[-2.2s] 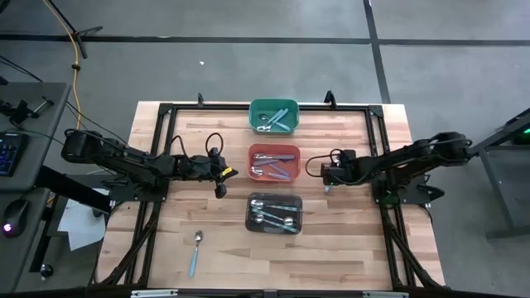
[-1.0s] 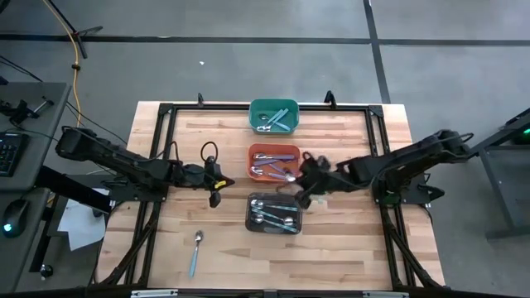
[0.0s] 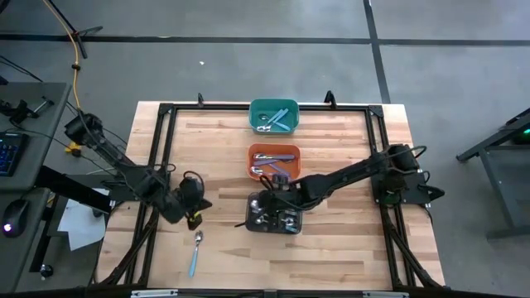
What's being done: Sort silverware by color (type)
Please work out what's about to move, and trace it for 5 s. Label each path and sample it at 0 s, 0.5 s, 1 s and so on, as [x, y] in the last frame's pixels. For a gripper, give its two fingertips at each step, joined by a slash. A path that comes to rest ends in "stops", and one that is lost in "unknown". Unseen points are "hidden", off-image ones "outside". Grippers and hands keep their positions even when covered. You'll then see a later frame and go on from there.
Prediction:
spoon with light blue handle: [195, 253] [195, 253] [195, 253] hidden hidden hidden [254, 127] [272, 121] stops
robot's left gripper: [213, 204]/[213, 204] [199, 228]/[200, 229] [191, 242]/[197, 247] [192, 247]/[195, 250] [199, 227]/[199, 227] [220, 177]/[220, 177] [257, 126]/[257, 126] [276, 115]/[276, 115] [276, 113]/[277, 116] [275, 120]/[275, 120] [248, 149]/[248, 149]
robot's right gripper: [265, 209]/[265, 203] [276, 194]/[276, 193] [300, 173]/[300, 173] [304, 172]/[304, 172] [304, 172]/[304, 172] [305, 173]/[305, 173] [305, 171]/[305, 171] [306, 166]/[306, 166] [305, 159]/[305, 159] [306, 157]/[306, 157] [323, 156]/[323, 156]

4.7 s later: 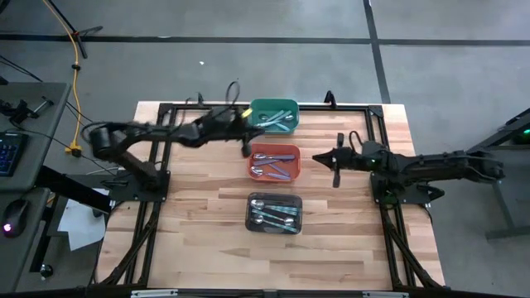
robot's left gripper: [267, 128]/[267, 128] [239, 157]/[239, 157] [220, 166]/[220, 166] [211, 164]/[211, 164] stops
robot's right gripper: [311, 157]/[311, 157] [327, 157]/[327, 157] [334, 156]/[334, 156] [334, 154]/[334, 154] [335, 149]/[335, 149] [336, 146]/[336, 146] [338, 142]/[338, 142] stops

